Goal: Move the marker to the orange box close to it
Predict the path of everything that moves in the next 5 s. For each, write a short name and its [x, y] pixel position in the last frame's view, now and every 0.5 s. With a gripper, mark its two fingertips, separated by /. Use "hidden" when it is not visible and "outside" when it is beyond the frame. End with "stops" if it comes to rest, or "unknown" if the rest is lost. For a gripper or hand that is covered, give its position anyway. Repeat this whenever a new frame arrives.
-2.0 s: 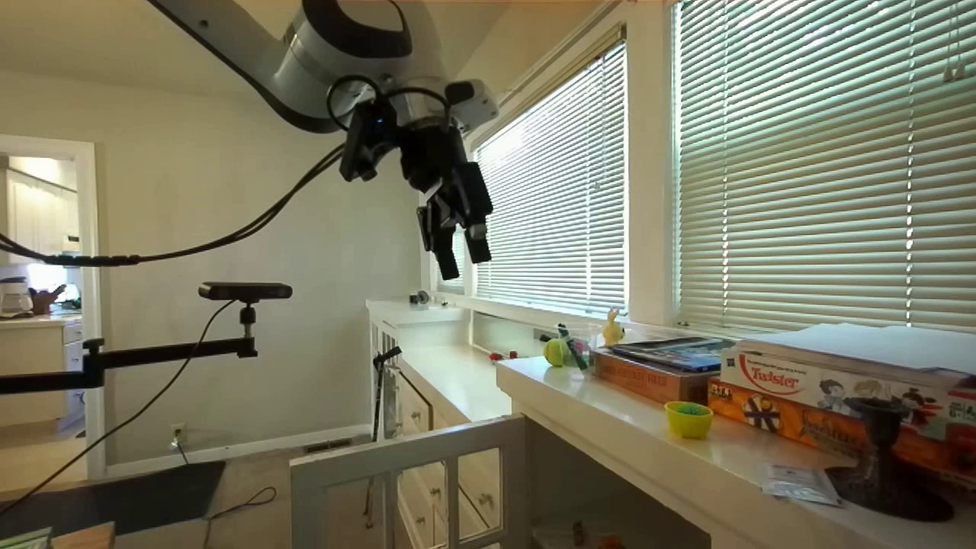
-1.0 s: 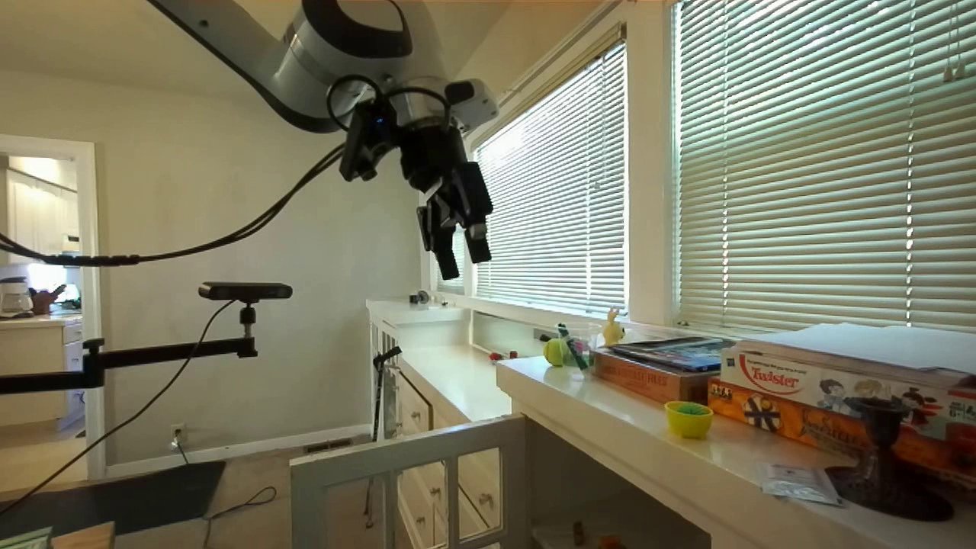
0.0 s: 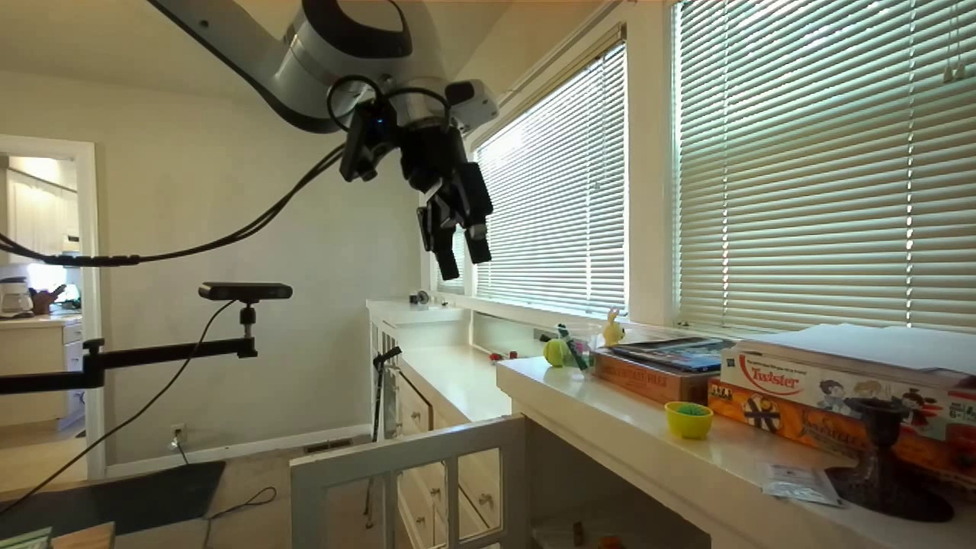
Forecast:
gripper: [482, 260]/[455, 276] [482, 260]/[455, 276] [482, 260]/[455, 276] [482, 260]/[455, 276] [482, 260]/[455, 276] [506, 257]/[475, 270] [557, 266]/[514, 276] [576, 254]/[529, 262] [586, 249]/[541, 257] [589, 251]/[543, 259] [603, 262]/[557, 269]

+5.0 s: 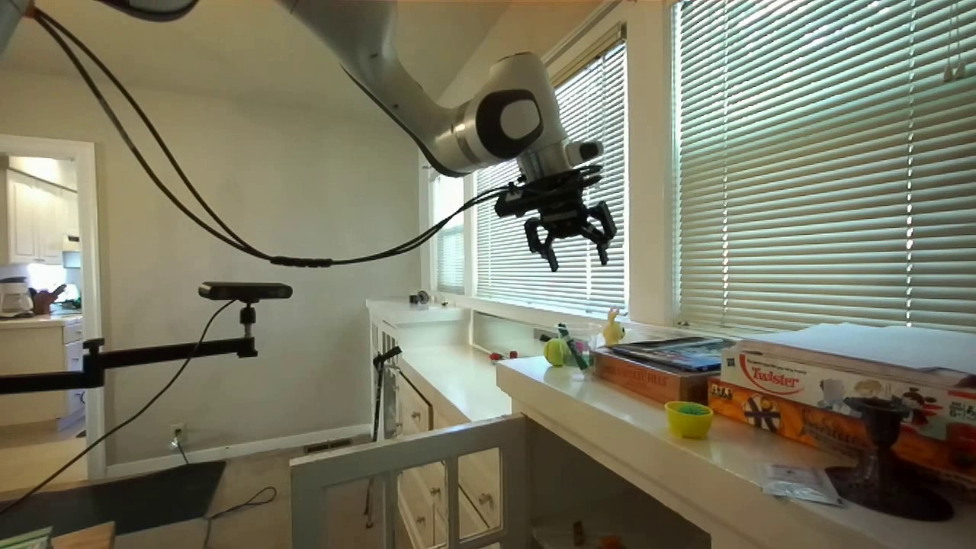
gripper: [603, 262]/[557, 269] [597, 275]/[552, 278] [598, 278]/[553, 278] [596, 284]/[556, 287] [591, 294]/[556, 297] [585, 304]/[553, 307] [587, 305]/[556, 309] [586, 319]/[562, 328] [576, 310]/[558, 319] [571, 314]/[564, 320] [572, 319]/[566, 325]

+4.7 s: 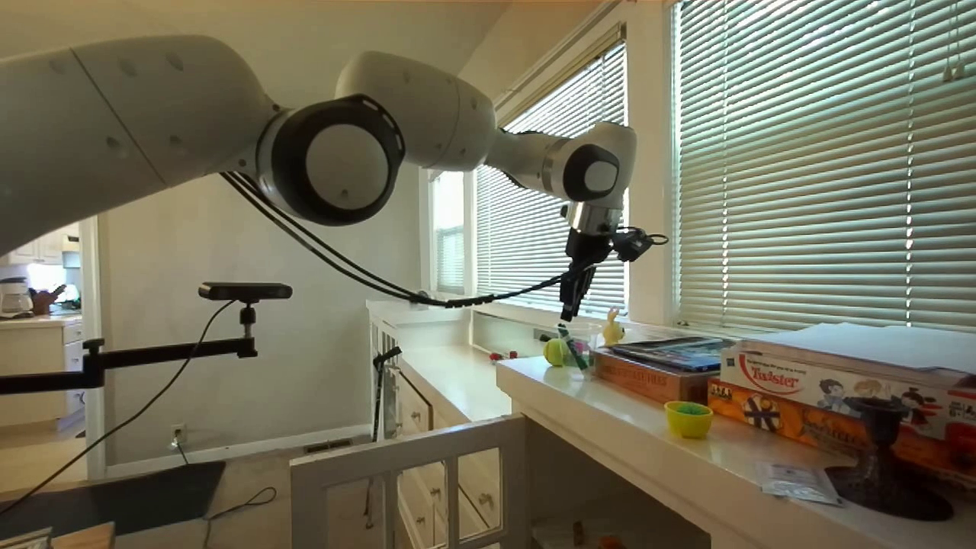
gripper: [572, 315]/[566, 320] [571, 322]/[565, 329] [567, 320]/[563, 326] [567, 314]/[563, 321] [566, 311]/[562, 318] [565, 319]/[562, 326] [565, 322]/[563, 327] [564, 325]/[564, 325] [565, 324]/[563, 329] [566, 327]/[562, 337] [567, 336]/[565, 339]

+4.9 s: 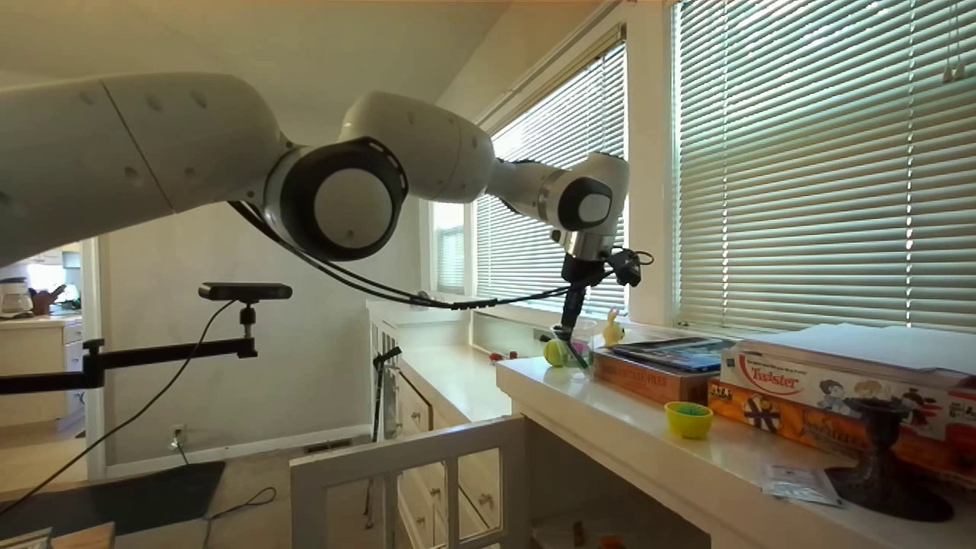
green marker: [573, 351] [577, 348] [582, 342] [587, 326] [603, 294] [608, 291] [614, 297] [653, 297] [664, 297] [672, 305] [689, 317]
clear glass cup: [578, 355] [582, 355] [586, 352] [588, 345] [599, 322] [602, 319] [612, 323] [593, 345] [533, 424] [488, 506] hidden
gripper: [566, 336]/[565, 339] [571, 336]/[569, 339] [576, 326]/[574, 329] [581, 307]/[578, 311] [599, 272]/[596, 277] [606, 273]/[602, 277] [608, 284]/[604, 288] [652, 276]/[647, 281] [654, 277]/[648, 282] [650, 280]/[644, 285] [677, 294]/[662, 305]

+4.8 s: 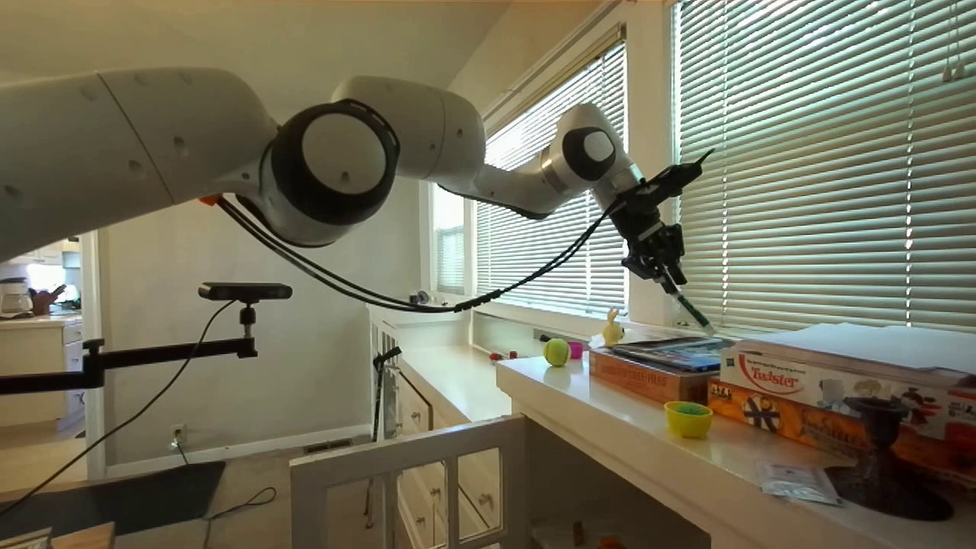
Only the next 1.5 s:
green marker: [692, 311] [685, 326] [678, 341] [671, 355]
gripper: [680, 282]/[672, 290] [670, 294]/[646, 311] [655, 284]/[624, 303] [632, 282]/[598, 301]

